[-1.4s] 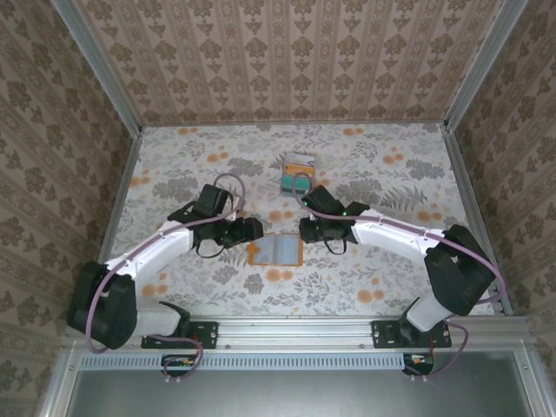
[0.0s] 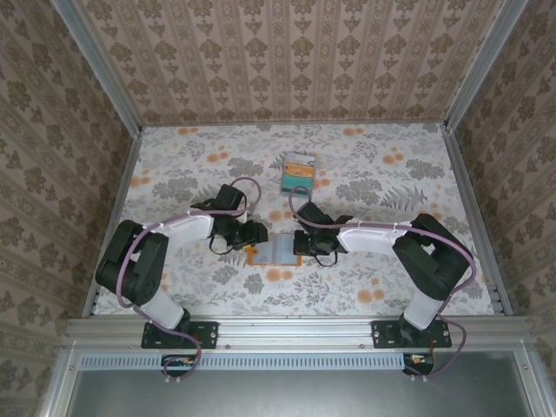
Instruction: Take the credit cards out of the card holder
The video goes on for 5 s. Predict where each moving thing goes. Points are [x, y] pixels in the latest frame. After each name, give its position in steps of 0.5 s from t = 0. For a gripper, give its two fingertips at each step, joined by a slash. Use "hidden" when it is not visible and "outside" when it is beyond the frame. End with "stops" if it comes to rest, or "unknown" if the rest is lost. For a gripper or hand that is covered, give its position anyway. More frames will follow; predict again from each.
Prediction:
robot's left gripper: [254, 244]/[265, 241] [260, 244]/[272, 241] [268, 246]/[282, 242] [283, 241]/[296, 239] [261, 234]/[274, 230] [256, 246]/[270, 242] [265, 248]/[279, 245] [283, 242]/[295, 240] [282, 238]/[293, 236] [260, 239]/[262, 239] [259, 244]/[261, 244]
robot's right gripper: [299, 248]/[300, 248] [299, 248]/[300, 248] [297, 247]/[298, 247] [302, 247]/[303, 247] [305, 247]/[306, 247] [305, 247]/[306, 247] [305, 247]/[306, 247] [304, 248]/[305, 248] [308, 242]/[309, 243] [284, 236]/[287, 237] [279, 249]/[282, 250]

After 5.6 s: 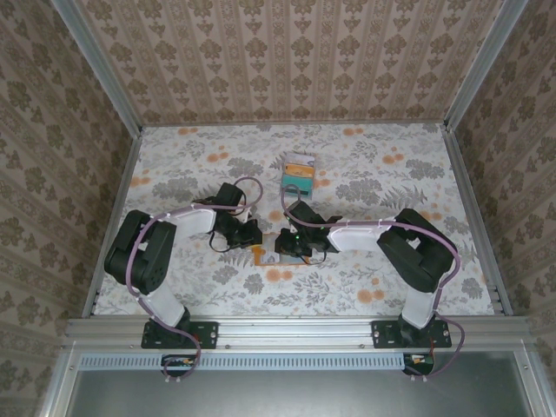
white patterned card: [270, 249] [271, 249] [273, 249] [275, 249] [273, 249] [277, 248] stops
robot's right gripper: [277, 250]/[280, 251] [280, 250]/[281, 250] [287, 250]/[288, 250] [283, 250]/[286, 251] [278, 249]/[282, 250] [283, 248]/[283, 248] [295, 244]/[295, 245] [286, 238]/[291, 240] [283, 242]/[288, 243] [286, 244]/[292, 245] [283, 246]/[287, 247]

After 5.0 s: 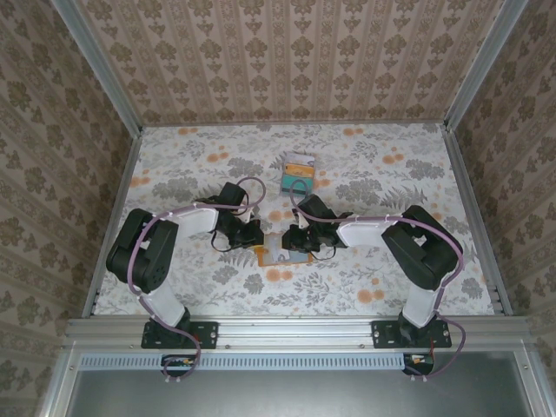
white patterned card: [281, 248] [287, 247] [294, 240] [297, 206] hidden hidden hidden hidden [300, 160] stops
robot's left gripper: [262, 245]/[262, 245] [262, 245]/[263, 245] [262, 245]/[263, 245] [249, 220]/[269, 215] [222, 217]/[249, 211] [214, 226]/[241, 219] [211, 230]/[238, 222] [210, 230]/[238, 222] [214, 232]/[241, 224] [240, 241]/[258, 233] [262, 240]/[273, 236]
robot's right gripper: [283, 246]/[286, 247] [292, 246]/[292, 246] [300, 239]/[300, 239] [302, 200]/[302, 200] [298, 169]/[298, 168] [302, 162]/[302, 161] [301, 161]/[301, 160] [305, 157]/[307, 149] [308, 153]/[313, 145] [319, 170]/[329, 166] [313, 237]/[317, 237]

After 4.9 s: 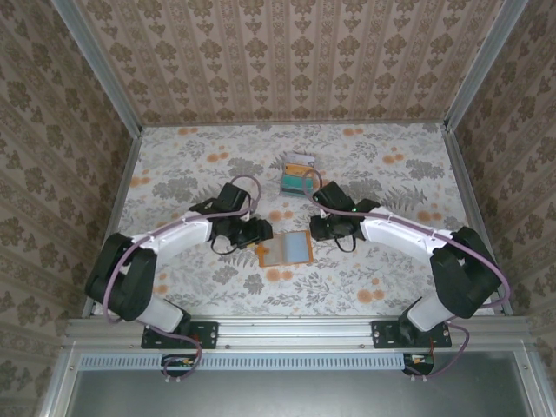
robot's left gripper: [258, 242]/[270, 238] [264, 240]/[275, 237] [262, 245]/[273, 242] [259, 245]/[270, 242] [260, 246]/[273, 242] [271, 246]/[285, 242] [282, 240]/[295, 238] [277, 234]/[285, 232] [260, 242]/[264, 241] stops
robot's right gripper: [315, 230]/[321, 229] [309, 246]/[312, 246] [308, 250]/[312, 250] [307, 250]/[311, 250] [307, 250]/[311, 251] [307, 250]/[311, 251] [307, 250]/[312, 250] [308, 247]/[314, 247] [280, 246]/[285, 246] [279, 250]/[283, 250] [280, 250]/[280, 250]

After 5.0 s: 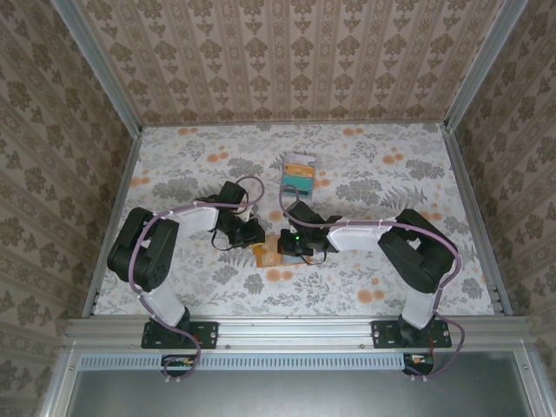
orange card: [272, 250] [277, 250] [276, 250] [275, 250] [277, 248] [291, 245] [306, 231] [301, 195] hidden hidden hidden
robot's left gripper: [261, 244]/[264, 243] [262, 245]/[264, 244] [263, 245]/[264, 244] [263, 245]/[264, 245] [263, 245]/[263, 245] [263, 245]/[264, 245] [261, 243]/[264, 242] [248, 222]/[266, 217] [226, 229]/[249, 222] [219, 236]/[242, 227] [217, 239]/[240, 230]
robot's right gripper: [280, 250]/[280, 250] [287, 250]/[287, 250] [283, 250]/[286, 251] [280, 248]/[285, 249] [285, 247]/[286, 247] [298, 243]/[299, 243] [309, 227]/[310, 227] [304, 191]/[304, 190] [299, 176]/[299, 175] [298, 171]/[298, 170] [299, 171]/[299, 169]

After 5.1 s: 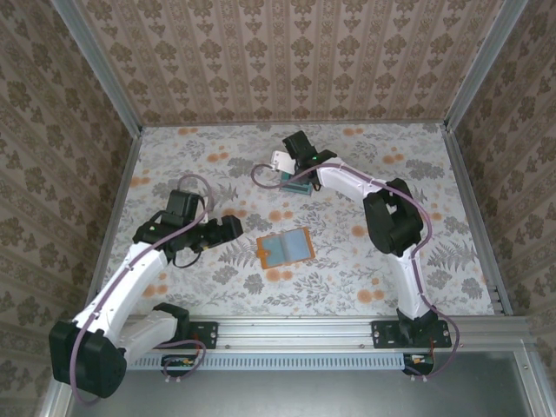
robot's left gripper: [216, 239]/[239, 230] [215, 240]/[240, 230] [232, 246]/[257, 238] [255, 248]/[270, 241] [257, 246]/[272, 239] [259, 247]/[272, 242] [256, 250]/[269, 245] [259, 249]/[274, 243] [264, 246]/[282, 240] [270, 241]/[290, 234] [259, 242]/[273, 238]
robot's right gripper: [299, 172]/[302, 161] [304, 161]/[310, 150] [312, 174]/[321, 169] [318, 238]/[320, 238] [309, 249]/[311, 249] [304, 250]/[306, 250] [304, 250]/[305, 250] [303, 250]/[305, 250] [302, 251]/[303, 251] [302, 250]/[305, 250] [301, 242]/[306, 242]

